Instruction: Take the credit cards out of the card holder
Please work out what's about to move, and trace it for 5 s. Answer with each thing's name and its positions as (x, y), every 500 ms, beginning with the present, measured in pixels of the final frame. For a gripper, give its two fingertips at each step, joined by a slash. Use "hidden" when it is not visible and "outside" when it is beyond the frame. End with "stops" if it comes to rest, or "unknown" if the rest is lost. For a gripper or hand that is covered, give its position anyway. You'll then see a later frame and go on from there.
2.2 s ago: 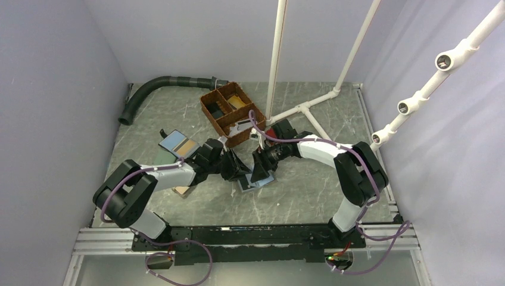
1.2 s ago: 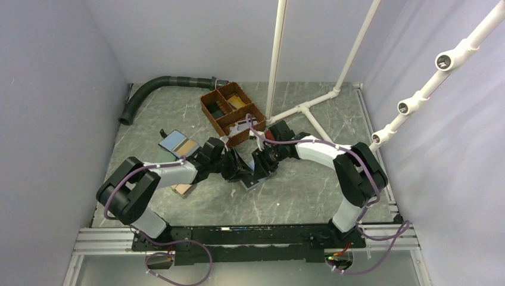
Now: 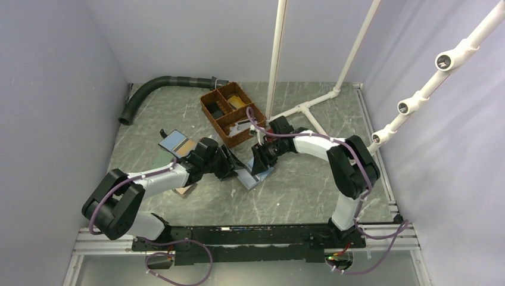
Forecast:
robot's right gripper: (252, 174)/(256, 171) (253, 175)/(255, 173) (251, 177)/(252, 176) (251, 177)/(252, 177) (250, 178)/(251, 177) (250, 178)/(251, 177) (246, 181)/(248, 180) (245, 181)/(248, 180) (246, 178)/(252, 174) (249, 176)/(252, 175) (250, 175)/(253, 174)

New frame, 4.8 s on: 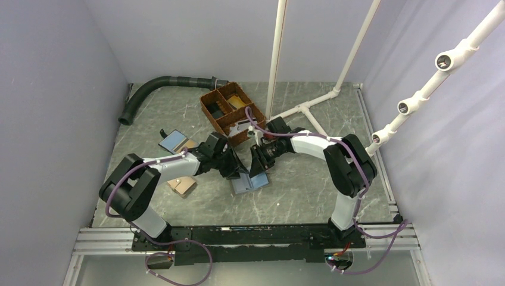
blue-lined card holder: (249, 181) (251, 179) (252, 172) (253, 170) (254, 168) (255, 166) (255, 167) (256, 169) (256, 170) (251, 172) (245, 184)
grey card with black stripe: (242, 182) (243, 182) (244, 172) (245, 171) (247, 169) (248, 167) (249, 168) (249, 170) (250, 171) (249, 172) (253, 173)
robot's left gripper: (244, 175)/(248, 172) (245, 174)/(245, 174) (245, 167)/(245, 167) (245, 166)/(245, 166) (246, 165)/(246, 165) (248, 163)/(248, 163) (247, 163)/(248, 162) (244, 163)/(244, 163) (241, 166)/(241, 166) (236, 167)/(236, 167) (230, 178)/(230, 178)
robot's right gripper: (250, 176)/(252, 174) (250, 174)/(254, 172) (250, 170)/(252, 169) (250, 167)/(252, 166) (252, 166)/(253, 165) (253, 163)/(254, 163) (253, 165)/(253, 165) (255, 166)/(255, 166) (256, 168)/(256, 168) (257, 169)/(257, 169) (259, 170)/(259, 170)

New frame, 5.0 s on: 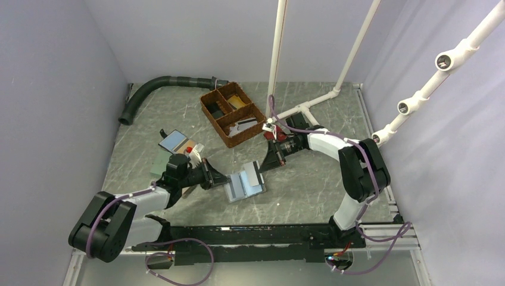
grey card with black stripe: (253, 173) (253, 155) (251, 135) (246, 119) (242, 121) (240, 126) (243, 125) stops
robot's left gripper: (230, 179)/(230, 179) (226, 178)/(229, 176) (202, 169)/(218, 162) (194, 177)/(211, 169) (190, 179)/(208, 171) (194, 178)/(211, 170) (206, 190)/(220, 179) (210, 199)/(223, 187) (212, 199)/(226, 189) (216, 200)/(228, 193) (221, 199)/(230, 193)
robot's right gripper: (259, 170)/(259, 170) (260, 163)/(260, 163) (259, 131)/(259, 131) (246, 114)/(246, 114) (245, 112)/(246, 110) (237, 135)/(237, 125) (258, 190)/(258, 182) stops

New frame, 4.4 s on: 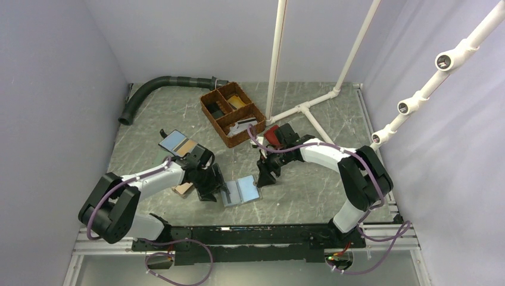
blue-lined card holder: (240, 191) (242, 189) (243, 188) (236, 183) (217, 173) (205, 166) stops
robot's left gripper: (216, 200)/(229, 192) (220, 199)/(230, 193) (227, 195)/(228, 195) (219, 189)/(219, 189) (200, 171)/(200, 171) (184, 168)/(195, 160) (177, 144)/(196, 133) (171, 130)/(191, 120) stops
robot's right gripper: (257, 185)/(259, 177) (257, 187)/(260, 179) (255, 182)/(257, 176) (252, 179)/(257, 167) (257, 174)/(261, 161) (263, 169)/(267, 156) (276, 153)/(282, 133) (290, 132)/(302, 111) (302, 117)/(323, 103) (308, 111)/(330, 101) (308, 108)/(329, 99)

